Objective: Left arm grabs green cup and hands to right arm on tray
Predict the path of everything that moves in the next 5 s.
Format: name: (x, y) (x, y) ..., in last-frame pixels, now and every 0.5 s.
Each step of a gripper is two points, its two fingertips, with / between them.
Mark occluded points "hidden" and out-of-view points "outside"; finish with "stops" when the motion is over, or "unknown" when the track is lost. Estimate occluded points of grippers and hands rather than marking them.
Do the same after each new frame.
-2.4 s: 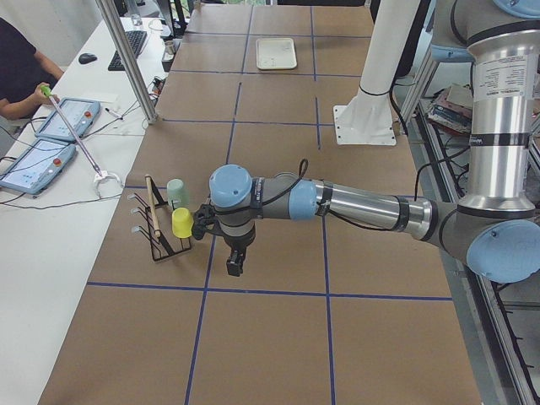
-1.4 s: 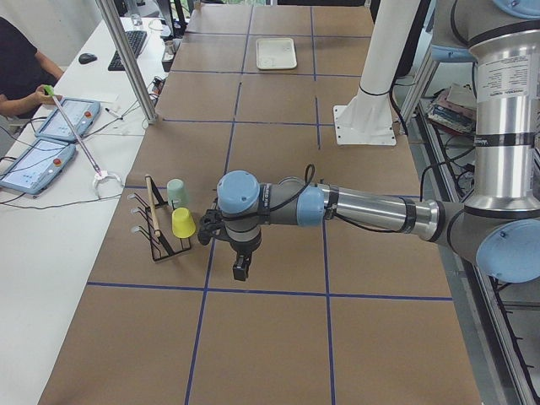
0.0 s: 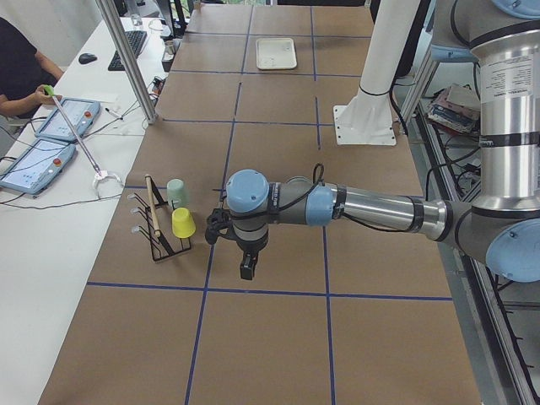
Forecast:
pale green cup: (177, 193) (177, 193) (177, 193) (177, 193) (177, 193) (177, 193) (176, 190) (175, 187) (174, 183) (179, 168) (194, 144)
robot's left gripper: (250, 273)/(258, 244) (232, 245)/(240, 217) (210, 198)/(214, 175) (194, 182)/(194, 163) (182, 189)/(181, 171) (177, 194)/(176, 176) (178, 199)/(177, 182) (178, 199)/(177, 185) (174, 186)/(174, 174) (180, 172)/(179, 159) (195, 150)/(194, 136)
robot's right gripper: (284, 4)/outside (284, 5)/outside (284, 5)/outside (284, 5)/outside (284, 6)/outside (284, 6)/(283, 0) (285, 6)/(283, 0) (285, 6)/(283, 1) (285, 7)/(283, 1) (285, 7)/(283, 2) (283, 13)/(282, 9)

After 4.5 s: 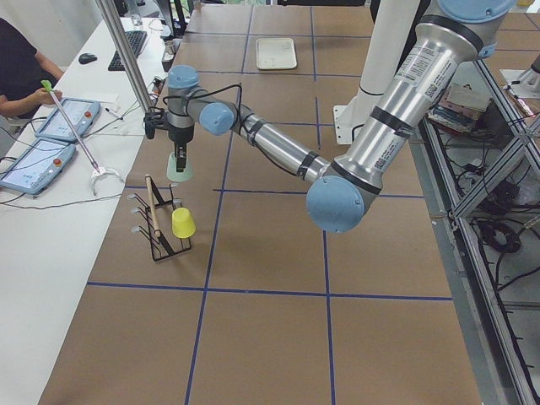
pale green cup: (179, 168) (194, 144) (212, 120) (235, 97) (258, 74) (270, 66) (281, 59) (291, 54) (298, 53) (302, 52) (305, 51)
robot's left gripper: (180, 172)/(179, 158) (196, 149)/(194, 136) (214, 124)/(212, 109) (240, 98)/(236, 82) (266, 83)/(262, 68) (283, 78)/(279, 65) (289, 71)/(285, 59) (295, 65)/(289, 54) (302, 64)/(296, 53) (309, 62)/(302, 51) (310, 61)/(303, 50)
robot's right gripper: (285, 7)/(283, 2) (283, 14)/(282, 9) (275, 31)/(274, 28) (276, 42)/(275, 41) (278, 40)/(277, 45) (284, 38)/(286, 50) (297, 33)/(299, 51) (300, 30)/(302, 50) (299, 28)/(302, 49) (301, 30)/(304, 50) (305, 32)/(307, 50)

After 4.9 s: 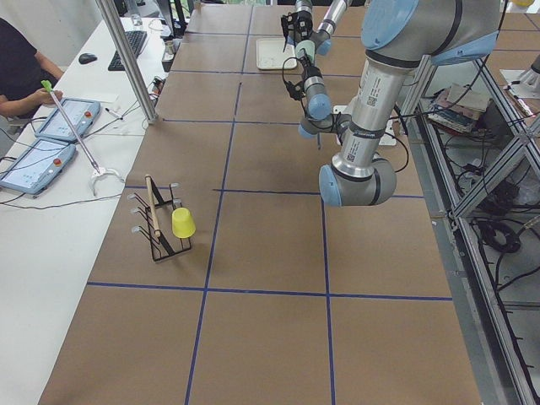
pale green cup: (305, 51) (305, 51) (305, 51) (303, 52) (297, 54) (277, 49) (264, 42) (258, 35) (253, 29) (254, 29) (260, 31)
robot's left gripper: (310, 61)/(303, 50) (310, 61)/(303, 50) (310, 61)/(303, 50) (310, 65)/(301, 49) (302, 66)/(293, 50) (291, 74)/(282, 58) (269, 85)/(261, 67) (253, 104)/(247, 83) (246, 114)/(242, 95) (240, 123)/(238, 106) (232, 133)/(233, 117)
robot's right gripper: (304, 32)/(306, 50) (307, 42)/(308, 46) (308, 44)/(308, 46) (306, 46)/(306, 47) (298, 50)/(298, 51) (278, 43)/(278, 43) (261, 33)/(261, 33) (251, 20)/(251, 20) (256, 27)/(256, 27) (255, 27)/(255, 27) (263, 29)/(263, 28)

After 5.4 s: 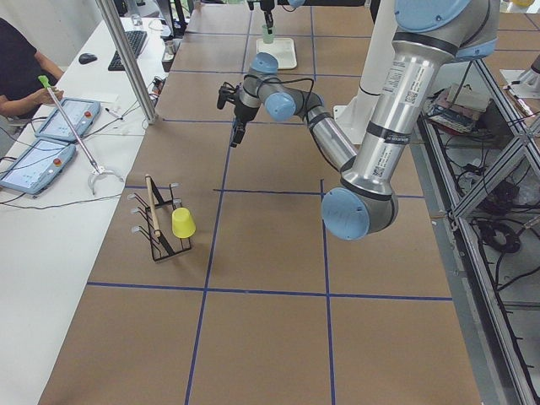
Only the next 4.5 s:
pale green cup: (267, 35) (270, 40) (272, 44) (273, 46) stops
robot's left gripper: (233, 147)/(236, 131) (238, 161)/(242, 144) (240, 164)/(244, 146) (241, 165)/(245, 147) (241, 175)/(247, 157) (243, 203)/(253, 183) (244, 239)/(255, 215) (247, 248)/(257, 222) stops
robot's right gripper: (271, 35)/(271, 35) (275, 42)/(274, 42) (275, 44)/(275, 44) (277, 47)/(274, 43) (271, 32)/(267, 24) (272, 12)/(269, 5) (282, 1)/outside stops

